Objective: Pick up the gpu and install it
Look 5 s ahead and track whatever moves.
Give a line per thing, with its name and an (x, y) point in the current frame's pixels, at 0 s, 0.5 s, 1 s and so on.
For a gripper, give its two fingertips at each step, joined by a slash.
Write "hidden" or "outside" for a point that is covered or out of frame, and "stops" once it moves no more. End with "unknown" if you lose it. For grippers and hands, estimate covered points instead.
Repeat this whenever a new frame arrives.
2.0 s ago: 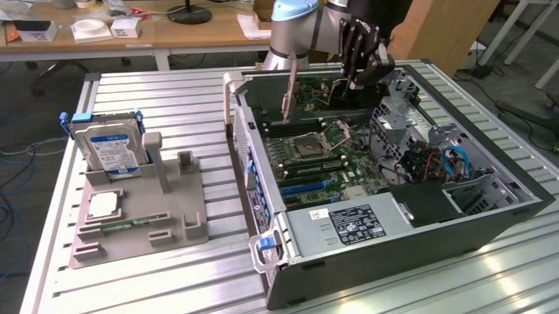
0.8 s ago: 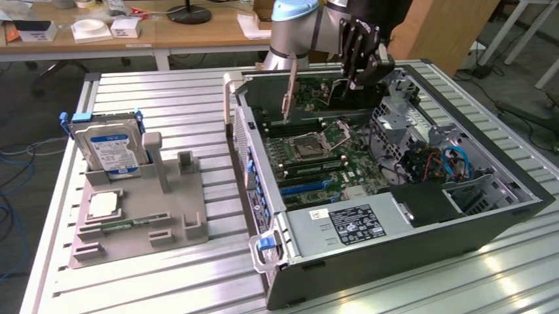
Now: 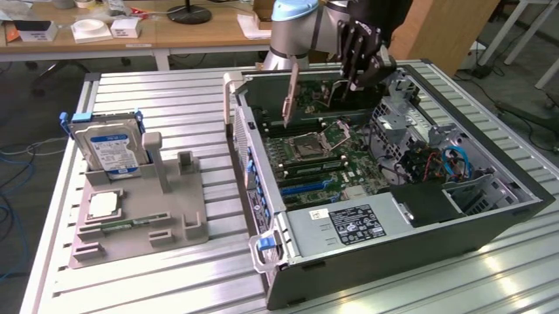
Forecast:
green and black graphics card: (337, 94) (337, 95) (336, 96) (336, 96) (336, 97) (336, 99) (334, 100) (333, 102) (331, 105) (329, 108) (328, 111)
gripper: (343, 96)/(347, 102) (342, 96)/(347, 103) (342, 96)/(347, 103) (342, 96)/(347, 103) (342, 97)/(346, 104) (342, 98)/(346, 105) (342, 100)/(346, 107) (340, 102)/(344, 109) (337, 105)/(342, 112) (336, 107)/(340, 114) (334, 112)/(338, 118)

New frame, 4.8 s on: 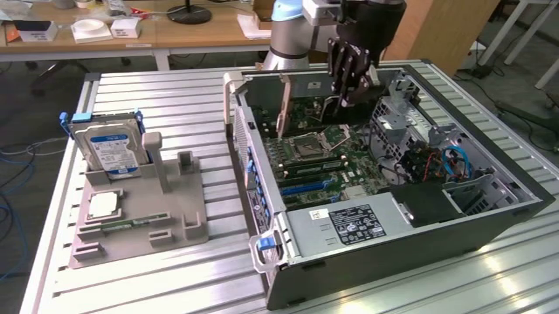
green and black graphics card: (328, 110) (328, 113) (328, 115) (328, 116) (328, 119) (328, 121) (327, 123) (325, 125) (324, 126) stops
gripper: (335, 110)/(339, 117) (334, 114)/(338, 120) (334, 115)/(338, 122) (334, 116)/(338, 123) (335, 118)/(339, 125) (334, 121)/(338, 128) (333, 123)/(337, 130) (332, 125)/(336, 132) (331, 126)/(335, 133) stops

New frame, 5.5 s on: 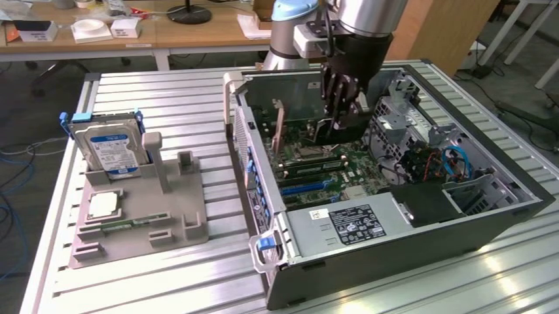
green and black graphics card: (321, 132) (320, 134) (319, 136) (318, 139) (317, 141) (316, 142) (315, 144) (315, 145) stops
gripper: (328, 131)/(332, 138) (327, 133)/(331, 140) (325, 135)/(329, 142) (324, 138)/(327, 144) (322, 140)/(326, 147) (321, 141)/(324, 148) (320, 143)/(324, 150) (321, 145)/(324, 152) stops

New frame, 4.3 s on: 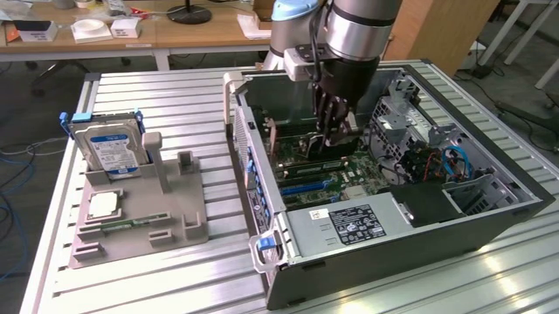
green and black graphics card: (314, 147) (314, 149) (314, 150) (314, 151) (314, 152) (314, 153) (314, 155) (313, 157) (312, 159) (311, 160) (310, 164)
gripper: (320, 147)/(324, 154) (321, 148)/(324, 155) (320, 149)/(324, 156) (320, 151)/(324, 158) (320, 153)/(323, 159) (319, 154)/(323, 161) (319, 156)/(323, 163) (319, 157)/(322, 164) (318, 159)/(321, 166) (317, 161)/(320, 168) (316, 165)/(320, 172)

